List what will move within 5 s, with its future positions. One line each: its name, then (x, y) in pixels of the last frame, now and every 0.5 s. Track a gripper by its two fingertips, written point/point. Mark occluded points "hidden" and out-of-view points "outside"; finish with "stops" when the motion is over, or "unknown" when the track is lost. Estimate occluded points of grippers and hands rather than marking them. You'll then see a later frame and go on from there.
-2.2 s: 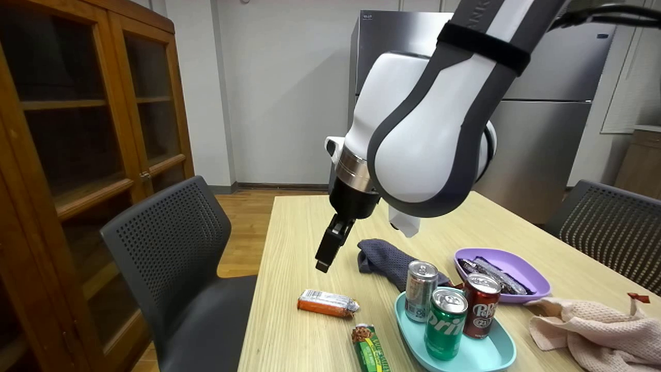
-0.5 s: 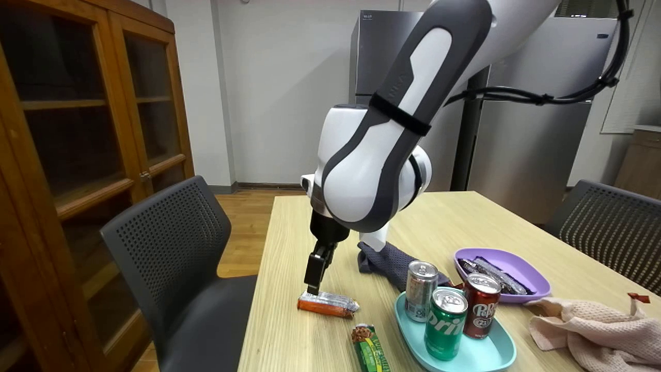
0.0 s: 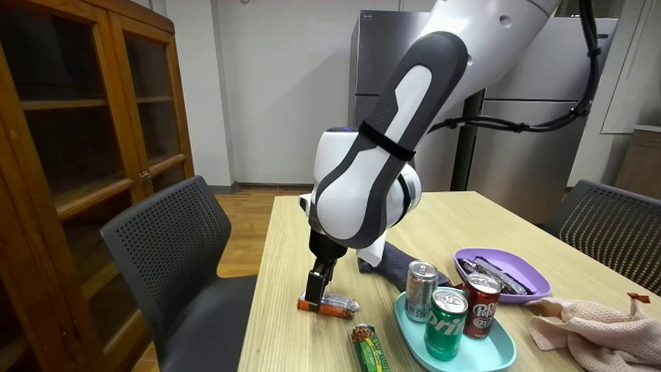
orange and silver snack bar: (327, 304) (327, 304) (328, 303) (329, 285) (344, 247) (378, 228) (418, 230) (448, 237) (476, 241) (505, 245) (524, 252)
gripper: (325, 280)/(315, 309) (325, 282)/(316, 311) (322, 293)/(319, 307) (322, 277)/(318, 290) (338, 241)/(335, 252) (371, 222)/(368, 231) (413, 224)/(407, 233) (443, 231)/(435, 239) (472, 233)/(463, 240) (500, 236)/(490, 242) (525, 242)/(513, 247)

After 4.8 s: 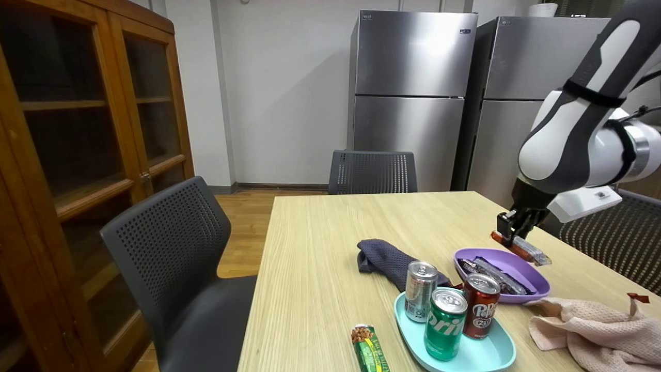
orange and silver snack bar: (521, 248) (529, 257) (524, 260) (518, 262) (516, 264) (512, 269) stops
gripper: (517, 240)/(506, 245) (528, 248)/(516, 252) (519, 254)/(507, 258) (515, 252)/(503, 256) (514, 254)/(502, 258) (517, 252)/(497, 259) (494, 236)/(473, 251) (467, 223)/(450, 241) (452, 221)/(438, 240) (453, 221)/(439, 241) (441, 224)/(420, 240)

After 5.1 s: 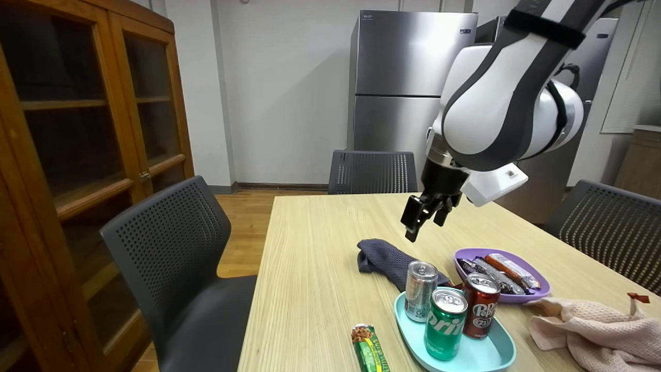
gripper: (435, 224)/(412, 240) (406, 219)/(373, 234) (372, 245)/(332, 263) (352, 286)/(306, 301) (354, 313)/(307, 327) (367, 322)/(321, 337) (381, 332)/(335, 348) (392, 348)/(346, 367) (392, 353)/(348, 371) (383, 364)/(362, 371) (374, 339)/(356, 347)

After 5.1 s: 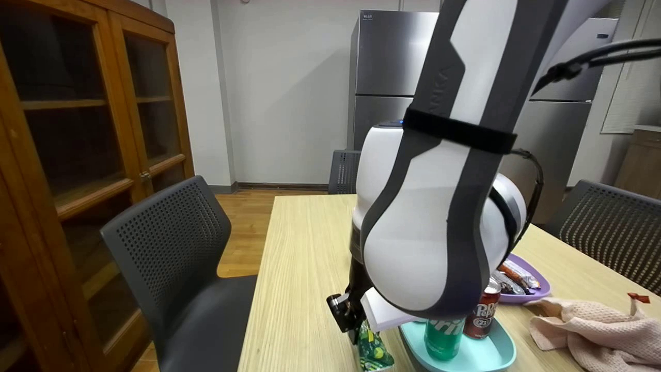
green granola bar: (371, 343) (377, 283) (399, 255) (420, 236) (453, 235) (470, 241) (481, 248) (492, 256) (495, 262) stops
gripper: (372, 332)/(354, 339) (375, 277)/(359, 282) (399, 250)/(383, 254) (420, 233)/(404, 236) (452, 232)/(437, 234) (478, 240)/(464, 242) (493, 248)/(480, 250) (493, 255)/(481, 257) (493, 263)/(483, 266) (500, 262)/(485, 267) (501, 248)/(475, 256)

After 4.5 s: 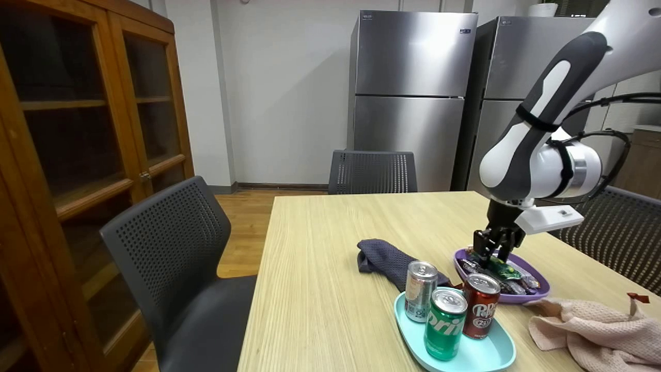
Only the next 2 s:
gripper: (500, 261)/(484, 267) (501, 247)/(475, 254) (503, 245)/(472, 247) (518, 252)/(480, 253) (529, 250)/(487, 249)

